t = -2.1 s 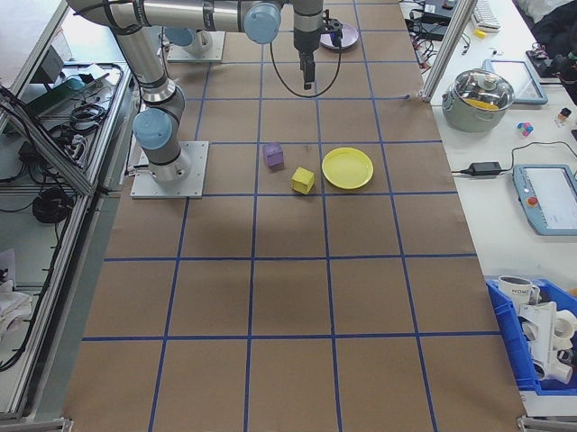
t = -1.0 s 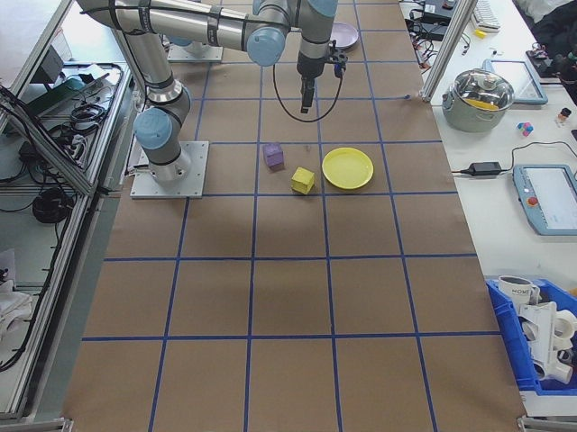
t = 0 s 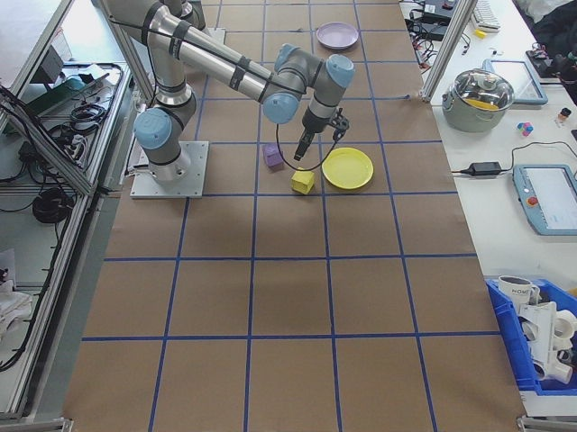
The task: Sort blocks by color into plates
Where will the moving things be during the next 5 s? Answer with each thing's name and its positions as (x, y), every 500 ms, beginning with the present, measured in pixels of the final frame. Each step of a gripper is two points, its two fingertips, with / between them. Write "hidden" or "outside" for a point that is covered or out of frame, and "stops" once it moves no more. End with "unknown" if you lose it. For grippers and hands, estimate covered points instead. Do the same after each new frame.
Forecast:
yellow block: (303, 181) (303, 181) (303, 181) (303, 181) (305, 178) (307, 176) (311, 173) (333, 166) (351, 160) stops
robot's right gripper: (306, 142)/(298, 159) (309, 154)/(302, 171) (308, 161)/(301, 178) (307, 166)/(299, 183) (306, 172)/(300, 184) (310, 182)/(310, 182) (315, 173)/(315, 173) (336, 156)/(336, 156) (359, 152)/(359, 162) (352, 149)/(352, 169) (334, 131)/(335, 151)

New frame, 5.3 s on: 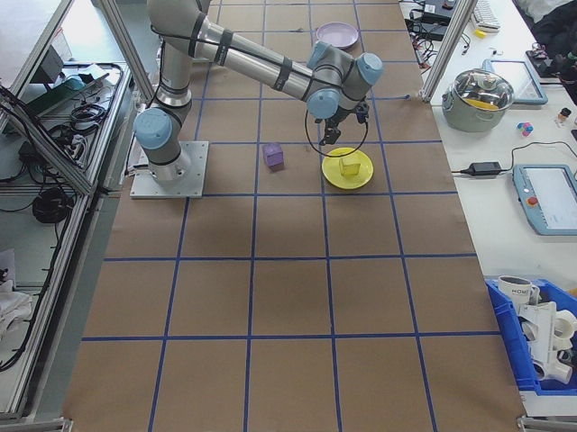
purple block: (273, 155) (273, 155) (273, 155) (273, 155) (274, 153) (275, 151) (276, 149) (286, 113) (296, 78) (295, 74) (294, 70)
robot's right gripper: (319, 123)/(323, 143) (291, 128)/(297, 147) (280, 135)/(287, 154) (275, 139)/(283, 158) (273, 140)/(279, 159) (273, 151)/(274, 155) (274, 150)/(274, 150) (288, 115)/(288, 115) (298, 75)/(298, 75) (298, 63)/(298, 63) (294, 52)/(292, 70)

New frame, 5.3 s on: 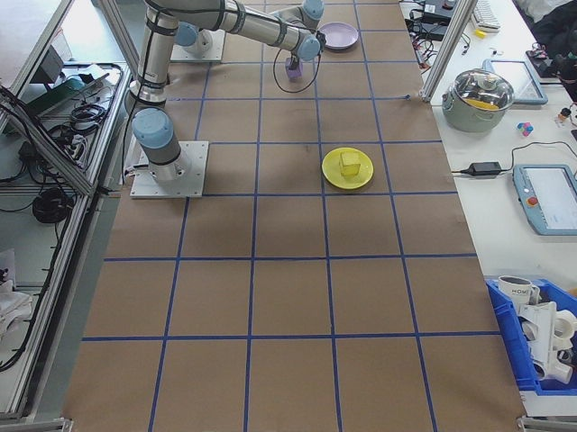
robot's left gripper: outside outside outside outside/(313, 1) (308, 23)/(307, 35) (304, 46)/(303, 58) (301, 53)/(300, 65) (301, 56)/(299, 67) (299, 67)/(298, 68) (298, 62)/(298, 62) (309, 32)/(309, 32)
robot's right gripper: (295, 52)/(293, 69) (301, 49)/(298, 67) (313, 58)/(313, 78) (319, 91)/(325, 111) (312, 80)/(318, 98) (309, 73)/(312, 92) stops

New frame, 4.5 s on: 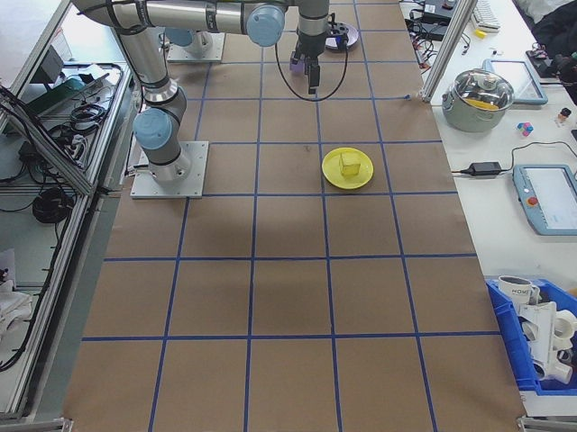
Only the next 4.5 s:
purple block: (298, 63) hidden hidden hidden (334, 34) stops
robot's left gripper: (297, 62)/(297, 62) (310, 31)/(310, 31) (328, 17)/(328, 17) (333, 23)/(333, 25) (337, 23)/(337, 31) (337, 24)/(337, 33) (337, 19)/(337, 27) (331, 4)/(333, 13) outside/(313, 0) outside

